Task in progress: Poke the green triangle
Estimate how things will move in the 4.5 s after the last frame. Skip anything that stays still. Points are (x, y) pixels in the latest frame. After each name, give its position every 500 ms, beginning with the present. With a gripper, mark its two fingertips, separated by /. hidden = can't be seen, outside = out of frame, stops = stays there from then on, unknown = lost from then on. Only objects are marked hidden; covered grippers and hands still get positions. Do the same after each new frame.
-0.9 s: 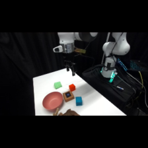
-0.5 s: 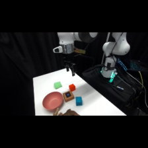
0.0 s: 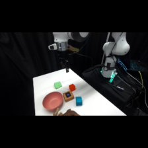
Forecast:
black robot gripper: (63, 68)/(68, 72) (57, 66)/(60, 68) (54, 66)/(55, 67) (53, 72)/(54, 72) (54, 77)/(55, 77) (55, 80)/(56, 80) (56, 82)/(56, 82) (55, 79)/(56, 80) (57, 70)/(57, 71) (56, 61)/(57, 61)

